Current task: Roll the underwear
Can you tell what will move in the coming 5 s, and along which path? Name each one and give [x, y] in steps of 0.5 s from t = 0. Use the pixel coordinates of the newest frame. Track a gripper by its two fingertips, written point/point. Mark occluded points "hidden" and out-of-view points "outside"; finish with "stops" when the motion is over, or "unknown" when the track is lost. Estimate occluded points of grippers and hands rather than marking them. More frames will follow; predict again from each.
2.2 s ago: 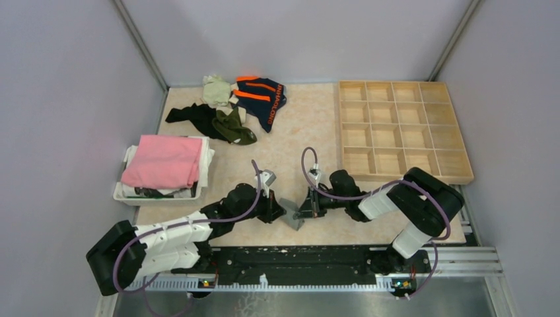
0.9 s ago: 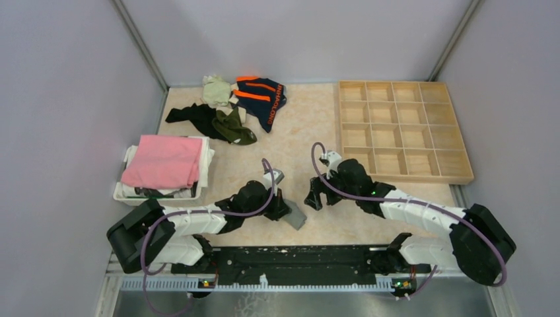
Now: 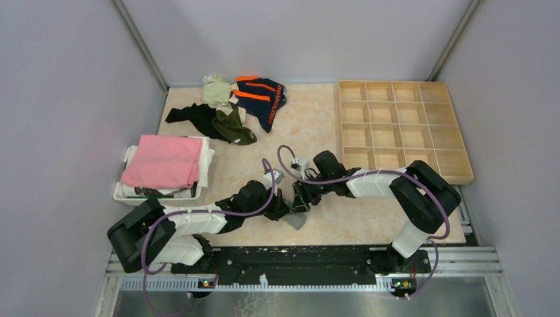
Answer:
grey rolled underwear: [292, 215] [292, 215] [295, 211] [305, 185] [339, 123] [362, 97] [358, 88] [354, 81] stops
robot's left gripper: [291, 210]/[291, 210] [291, 209]/[291, 209] [295, 198]/[295, 198] [273, 180]/[281, 181] [259, 197]/[271, 197] [257, 199]/[270, 200] [254, 198]/[267, 199] stops
robot's right gripper: [291, 212]/[297, 205] [292, 212]/[294, 210] [295, 213]/[295, 213] [309, 184]/[310, 183] [345, 122]/[346, 122] [366, 98]/[367, 97] [359, 88]/[359, 88] [354, 77]/[355, 76] [351, 88]/[351, 87] stops

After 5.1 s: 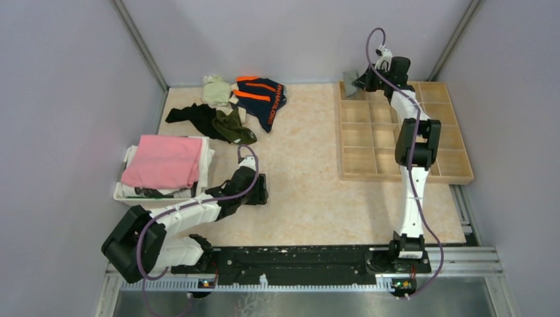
navy underwear with orange trim: [260, 100] [260, 100] [260, 100] [260, 100] [260, 100] [260, 100] [260, 100] [260, 100] [262, 100] [274, 104] [287, 151]
robot's left gripper: [253, 194]/[267, 195] [253, 194]/[267, 195] [254, 194]/[268, 195] [253, 193]/[267, 193] [250, 174]/[265, 174] [241, 146]/[258, 142] [263, 122]/[278, 120] [255, 124]/[269, 123] [263, 121]/[264, 121] [279, 99]/[279, 99] [279, 187]/[282, 188]
robot's right gripper: [353, 84]/[353, 84] [350, 93]/[352, 93] [346, 90]/[354, 91] [355, 87]/[365, 88] [368, 78]/[379, 81] [325, 134]/[337, 134] [338, 163]/[350, 162] [339, 170]/[351, 168] [340, 173]/[352, 171] [347, 171]/[360, 169] [351, 171]/[366, 168]

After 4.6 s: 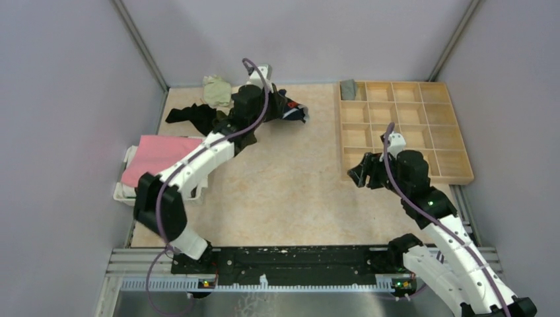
navy underwear with orange trim: [280, 106] [290, 167] [294, 193] [294, 193] [294, 193] [297, 195] [302, 198] stops
robot's left gripper: [285, 100]/[285, 100] [266, 208]/[273, 209] [253, 200]/[269, 199] [255, 203]/[272, 202] [255, 203]/[272, 201] [257, 202]/[274, 201] [267, 192]/[284, 195] [285, 202]/[299, 211] [289, 202]/[301, 210] [291, 206]/[298, 211] [288, 203]/[288, 203]
robot's right gripper: [349, 171]/[363, 169] [351, 171]/[365, 169] [340, 180]/[353, 179] [328, 184]/[341, 181] [326, 190]/[337, 186] [333, 188]/[333, 188] [343, 197]/[343, 197] stops

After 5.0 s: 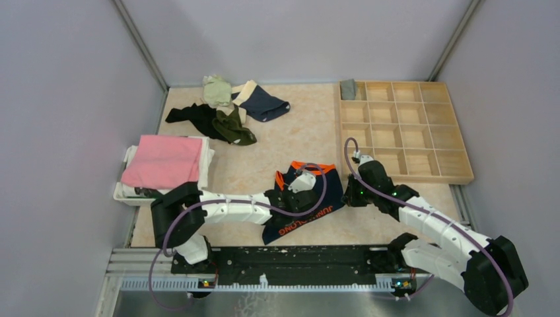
navy underwear with orange trim: [304, 200] [298, 200] [295, 200] [294, 200] [294, 199] [293, 198] [291, 191] [286, 186] stops
robot's left gripper: [286, 202]/[286, 202] [245, 192]/[246, 192] [231, 193]/[248, 191] [263, 187]/[279, 188] [266, 191]/[282, 193] [256, 195]/[272, 196] [255, 180]/[271, 179] [247, 170]/[264, 170] [247, 169]/[265, 169] [241, 171]/[263, 169] [242, 173]/[264, 171]
robot's right gripper: [343, 199]/[343, 199] [343, 199]/[343, 199] [343, 200]/[343, 200] [342, 203]/[342, 203] [334, 209]/[334, 209] [336, 204]/[336, 204] [338, 206]/[338, 206] [335, 206]/[344, 207] [331, 181]/[343, 182] [327, 170]/[335, 170] [327, 170]/[333, 169]

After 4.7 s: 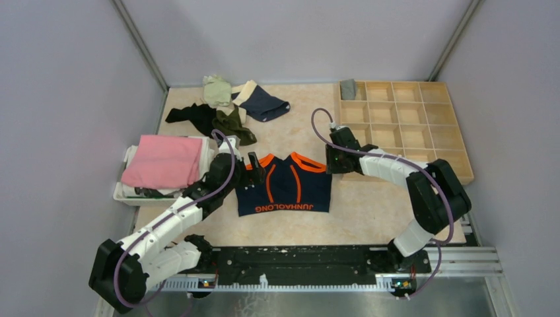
navy underwear with orange trim: [284, 186] [284, 186] [284, 185] [283, 185] [283, 185] [283, 185] [283, 185] [283, 186] [291, 191] [300, 195] [293, 197]
robot's left gripper: [241, 172]/[263, 170] [243, 174]/[265, 172] [263, 186]/[285, 189] [313, 199]/[334, 209] [323, 203]/[339, 212] [321, 206]/[333, 211] [321, 205]/[329, 208] [320, 208]/[320, 208] [331, 216]/[331, 216] [339, 218]/[339, 218] [312, 215]/[312, 215]
robot's right gripper: [328, 170]/[335, 169] [327, 170]/[332, 169] [328, 169]/[328, 169] [326, 171]/[327, 171] [327, 171]/[328, 171] [327, 171]/[327, 171] [327, 171]/[327, 171] [329, 175]/[329, 175] [338, 171]/[338, 171] [343, 173]/[344, 173] [315, 169]/[315, 169]

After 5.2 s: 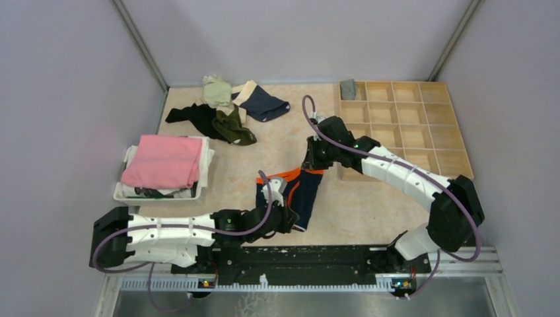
navy underwear with orange trim: [290, 198] [285, 199] [282, 199] [278, 198] [275, 198] [274, 198] [273, 197] [271, 193] [270, 189] stops
robot's left gripper: [298, 215]/[298, 215] [276, 216]/[276, 216] [265, 214]/[265, 214] [258, 212]/[258, 212] [250, 213]/[250, 213] [247, 214]/[247, 214] [245, 212]/[245, 212] [243, 200]/[243, 200] [239, 197]/[239, 197] [235, 196]/[235, 196] [226, 201]/[234, 197]
robot's right gripper: [303, 167]/[303, 167] [285, 169]/[285, 169] [279, 161]/[279, 161] [277, 162]/[277, 162] [270, 169]/[270, 169] [265, 168]/[265, 168] [266, 169]/[266, 169] [267, 161]/[268, 161] [264, 157]/[264, 157] [261, 160]/[261, 160] [257, 153]/[262, 153]

